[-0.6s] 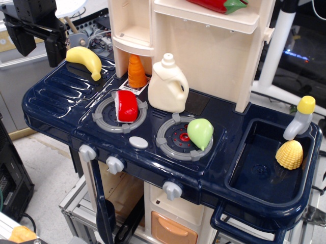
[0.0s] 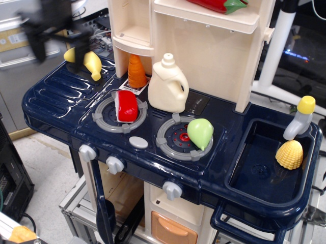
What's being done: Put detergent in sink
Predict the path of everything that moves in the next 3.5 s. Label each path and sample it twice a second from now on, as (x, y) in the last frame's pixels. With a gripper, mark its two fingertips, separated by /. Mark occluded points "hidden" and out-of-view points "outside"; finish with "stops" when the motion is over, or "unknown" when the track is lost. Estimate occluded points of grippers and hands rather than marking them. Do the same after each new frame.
cream detergent bottle: (168, 86) (168, 86) (168, 86) (168, 86) (168, 86) (165, 85) (158, 78) (165, 71)
black robot gripper: (41, 60)/(77, 69) (99, 67)/(135, 69) (158, 74)/(193, 69) (177, 88)/(209, 78) (169, 95)/(195, 84) (157, 97)/(179, 87) (151, 96)/(168, 86) (164, 91)/(179, 81)

